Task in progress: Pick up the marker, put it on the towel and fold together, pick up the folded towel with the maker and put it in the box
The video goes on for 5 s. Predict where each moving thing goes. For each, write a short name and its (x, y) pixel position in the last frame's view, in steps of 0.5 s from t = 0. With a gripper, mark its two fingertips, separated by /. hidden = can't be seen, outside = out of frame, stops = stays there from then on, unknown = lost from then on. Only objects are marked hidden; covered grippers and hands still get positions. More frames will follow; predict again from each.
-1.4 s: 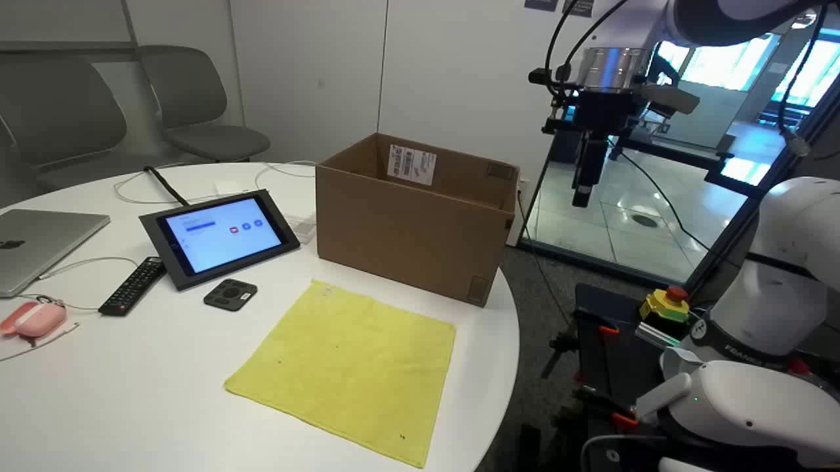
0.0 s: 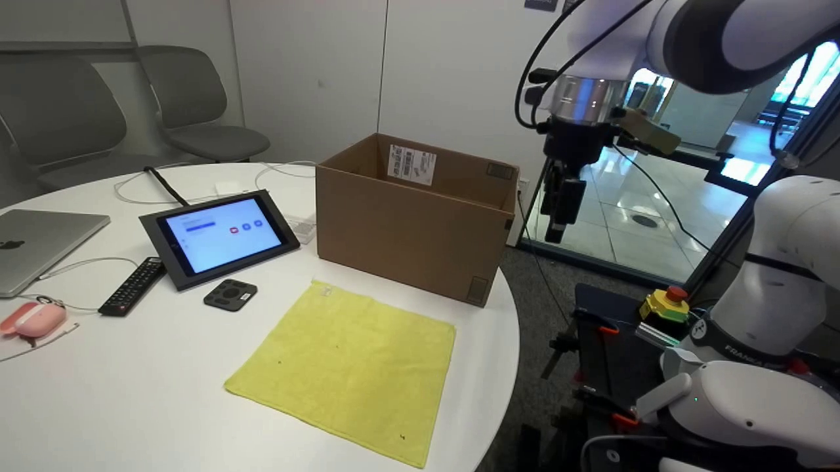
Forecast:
gripper: (545, 213)/(551, 239) (472, 280)/(471, 320) (398, 346)/(389, 399) (331, 400)/(316, 469) (294, 432)/outside (283, 454)/outside outside outside outside (283, 457)/outside (300, 373)/(292, 386)

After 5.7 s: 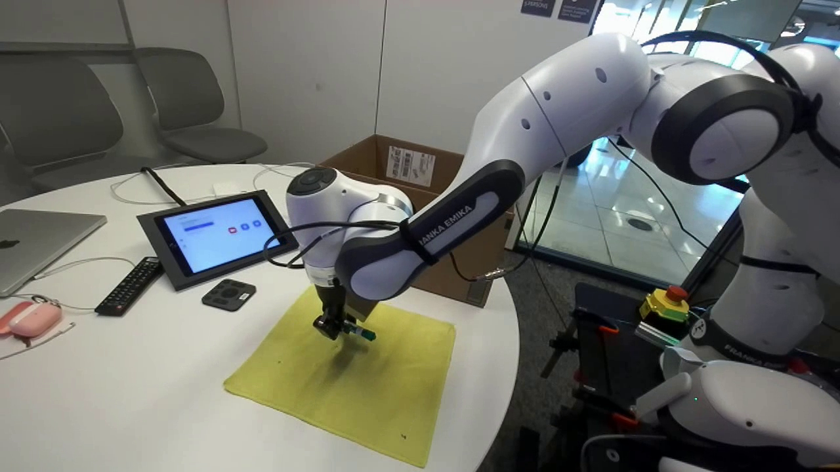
green and white marker: (350, 328) (366, 336) (374, 349) stops
gripper: (351, 324)/(345, 332) (372, 333)/(366, 342) (379, 338)/(368, 353) (390, 326)/(367, 357) (415, 300)/(391, 327) (452, 305)/(426, 325) (459, 326)/(430, 341) (457, 330)/(427, 341) (453, 331)/(427, 341) (435, 337)/(427, 341) (432, 340)/(428, 342)

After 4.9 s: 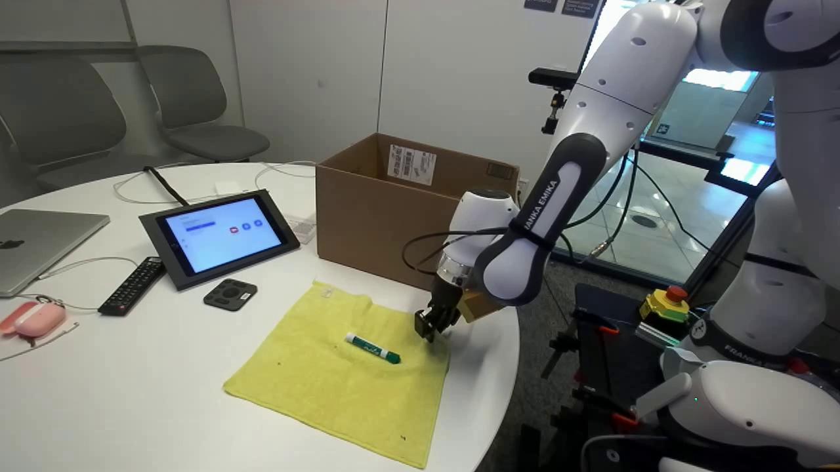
yellow towel: (353, 370) (351, 373) (345, 379) (342, 382) (338, 386) stops
gripper: (432, 340)/(428, 341) (426, 350)/(422, 352) (413, 375)/(410, 380) (399, 424)/(396, 430) (386, 434)/(375, 448) (383, 422)/(352, 465) (370, 384)/(335, 427) (370, 333)/(338, 365) (367, 315)/(334, 337) (362, 314)/(328, 330) (351, 316)/(329, 326)

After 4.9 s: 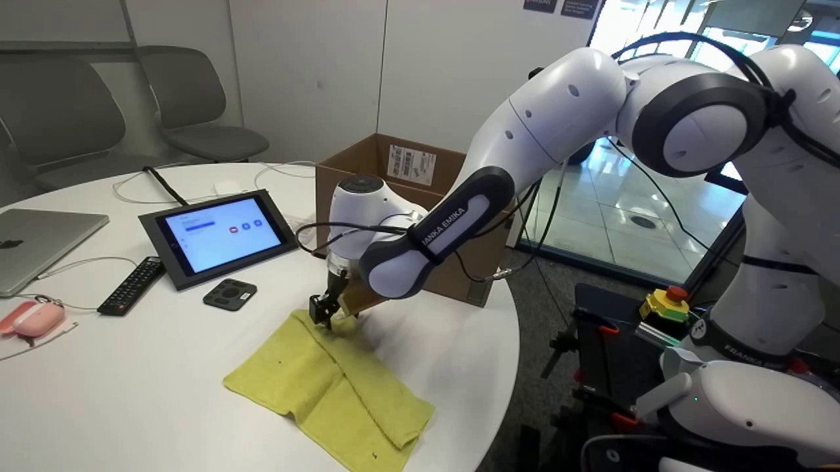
yellow towel: (333, 389) (333, 388) (333, 389) (332, 391) (331, 396) (330, 401) (324, 403) (321, 404) (320, 401) (323, 399) (342, 400)
gripper: (353, 316)/(328, 327) (339, 321)/(333, 323) (332, 326)/(327, 328) (312, 327)/(306, 330) (288, 358)/(282, 361) (266, 361)/(259, 363) (256, 359)/(249, 359) (257, 368)/(221, 369) (269, 406)/(202, 432) (347, 421)/(309, 467) (414, 405)/(407, 455)

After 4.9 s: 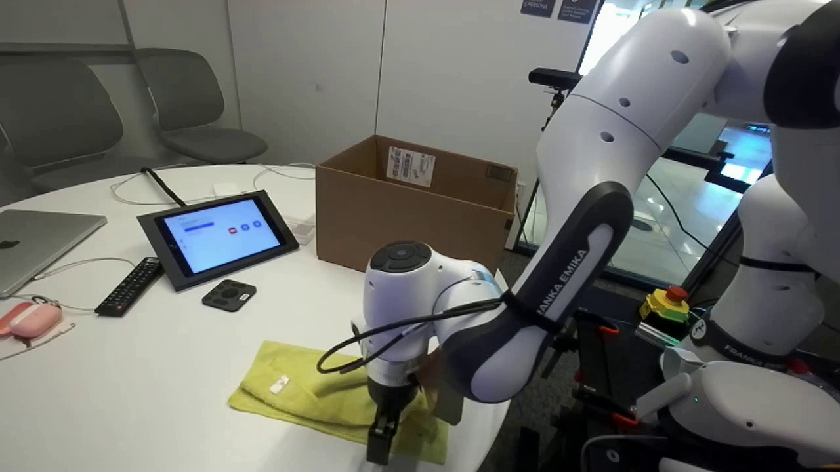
yellow towel: (336, 400) (358, 399) (360, 399) (360, 399) (360, 399) (364, 399) (372, 399) (373, 398) (367, 397) (369, 398) (374, 400)
gripper: (397, 410)/(383, 459) (438, 387)/(446, 436) (444, 376)/(466, 421) (450, 369)/(485, 400) (442, 373)/(483, 393) (443, 380)/(475, 393) (456, 388)/(464, 391) (455, 383)/(462, 386) (434, 376)/(441, 380) (389, 356)/(393, 362) (370, 365)/(370, 372)

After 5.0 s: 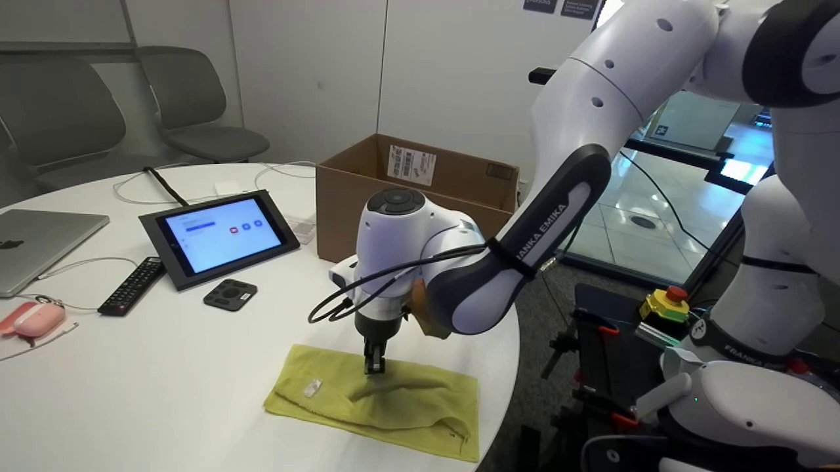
yellow towel: (374, 400) (374, 400) (374, 400) (374, 400) (374, 400) (377, 401) (385, 403) (393, 400) (406, 393) (416, 394) (434, 404)
gripper: (370, 365)/(370, 372) (346, 367)/(342, 388) (326, 372)/(301, 421) (308, 393)/(274, 442) (305, 379)/(273, 423) (302, 377)/(279, 405) (298, 383)/(294, 387) (319, 361)/(315, 367) (351, 321)/(347, 326) (400, 317)/(396, 322) (447, 353)/(443, 358)

